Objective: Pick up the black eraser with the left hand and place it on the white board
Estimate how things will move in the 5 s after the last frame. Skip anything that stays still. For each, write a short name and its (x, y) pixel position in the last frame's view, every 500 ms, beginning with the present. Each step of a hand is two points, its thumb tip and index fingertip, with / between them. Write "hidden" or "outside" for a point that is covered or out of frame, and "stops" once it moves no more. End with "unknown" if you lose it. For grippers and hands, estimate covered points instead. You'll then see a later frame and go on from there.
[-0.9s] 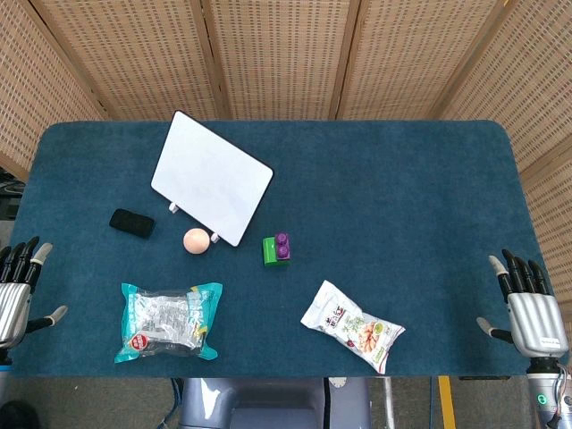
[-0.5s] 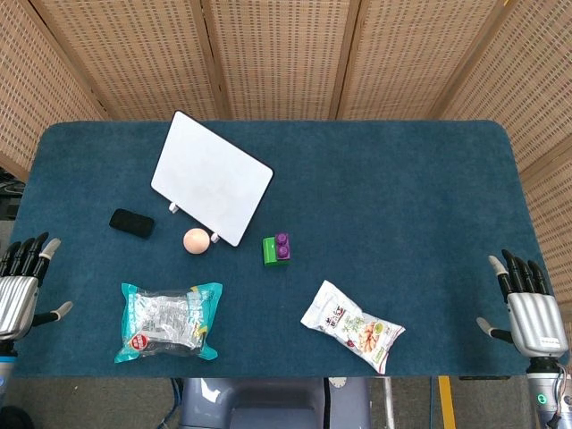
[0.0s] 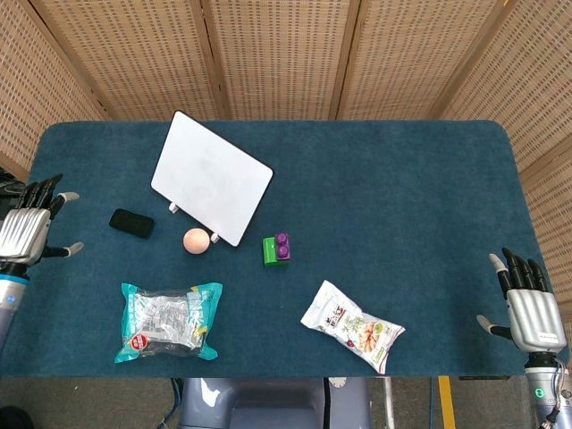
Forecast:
black eraser: (132, 223) (132, 223) (132, 223) (132, 222) (132, 215) (150, 191) (178, 175) (190, 177) (185, 179) (181, 178) (180, 178)
left robot hand: (82, 244)/(78, 196) (107, 239)/(106, 200) (123, 239)/(123, 203) (129, 238)/(131, 205) (133, 229)/(132, 200) (152, 206)/(147, 176) (181, 190)/(173, 162) (193, 190)/(185, 165) (189, 192)/(179, 163) (185, 190)/(169, 147) (176, 183)/(155, 132)

